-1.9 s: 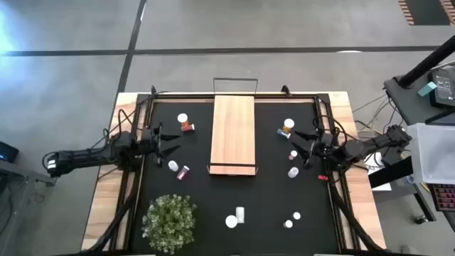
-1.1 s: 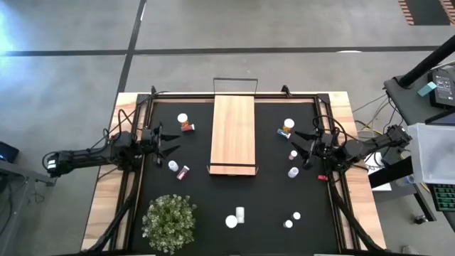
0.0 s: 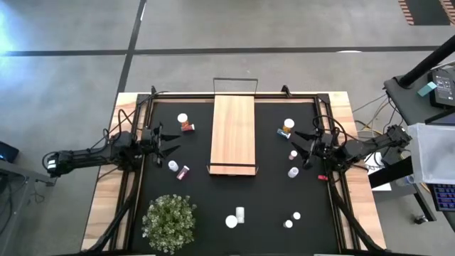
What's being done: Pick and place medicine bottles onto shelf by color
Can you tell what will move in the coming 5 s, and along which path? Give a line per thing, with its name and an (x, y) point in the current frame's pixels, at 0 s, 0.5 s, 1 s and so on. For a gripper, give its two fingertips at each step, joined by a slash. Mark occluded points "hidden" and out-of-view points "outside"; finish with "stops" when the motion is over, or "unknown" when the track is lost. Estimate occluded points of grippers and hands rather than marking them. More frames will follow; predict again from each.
robot's left gripper: (182, 138)/(182, 146) (182, 138)/(182, 146) (182, 138)/(182, 146) (182, 138)/(182, 146) (180, 135)/(181, 144) (150, 100)/(156, 104) (149, 90)/(156, 94) (162, 77)/(171, 81) (176, 74)/(185, 77) (180, 102)/(187, 99) (178, 106)/(185, 103)

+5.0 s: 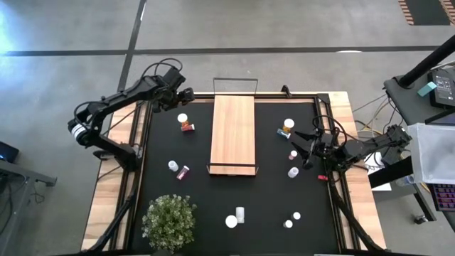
orange pill bottle with white cap: (183, 120) (183, 120) (183, 120) (183, 120) (183, 120) (183, 119) (192, 113) (201, 108) (211, 109) (218, 111) (222, 112)
robot's left gripper: (178, 106)/(185, 103) (178, 115)/(186, 112) (177, 117)/(189, 114) (175, 121)/(189, 118) (177, 119)/(188, 117) (180, 118)/(187, 116) (189, 106)/(197, 106) (199, 103)/(207, 105) (210, 104)/(218, 107) (218, 106)/(225, 110) (221, 109)/(228, 113)

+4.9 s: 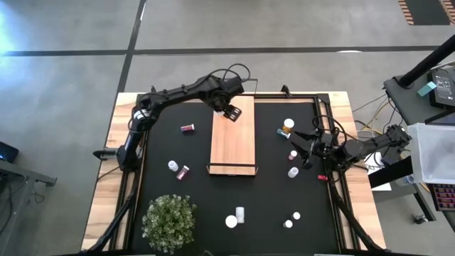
robot's left gripper: (221, 109)/(227, 113) (221, 109)/(228, 114) (223, 105)/(230, 109) (230, 102)/(236, 108) (230, 103)/(236, 108) stops

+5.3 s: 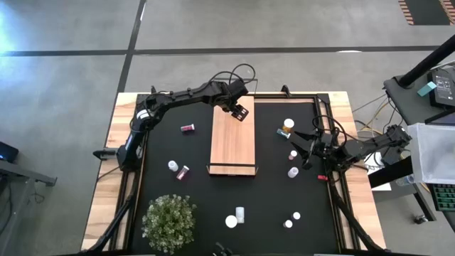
robot's left gripper: (231, 106)/(237, 111) (230, 106)/(237, 111) (230, 105)/(239, 111) (231, 102)/(240, 109) (232, 103)/(239, 108) (230, 101)/(237, 105) (229, 100)/(238, 106) (220, 96)/(233, 104) (198, 102)/(212, 109) (176, 115)/(191, 121) (161, 133)/(177, 135)

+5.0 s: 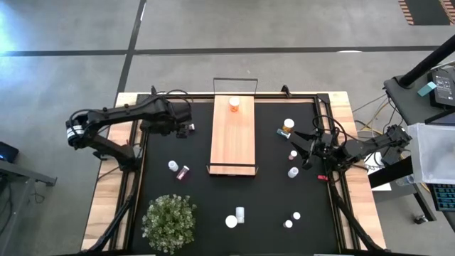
small white medicine bottle: (173, 166) (173, 166) (173, 166) (173, 166) (173, 166) (179, 157) (191, 143) (205, 131) (216, 124) hidden hidden
robot's left gripper: (161, 133)/(177, 135) (162, 149)/(179, 148) (163, 168)/(179, 163) (167, 169)/(180, 165) (171, 167)/(177, 166) (177, 160)/(182, 158) (187, 143)/(193, 143) (205, 128)/(210, 130) (217, 123)/(222, 126) (228, 119)/(231, 123) (228, 121)/(231, 125)

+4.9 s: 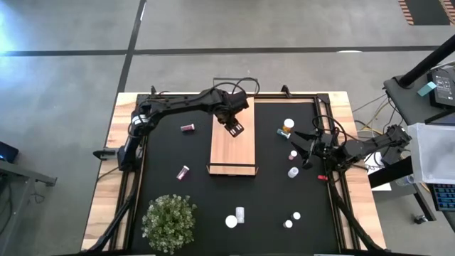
robot's left gripper: (228, 120)/(231, 124) (229, 121)/(233, 125) (229, 117)/(233, 121) (229, 116)/(233, 120) (229, 117)/(235, 121) (219, 111)/(226, 116) (193, 116)/(201, 121) (181, 122)/(189, 125) (181, 122)/(189, 126) (189, 120)/(196, 126) (186, 123)/(191, 131)

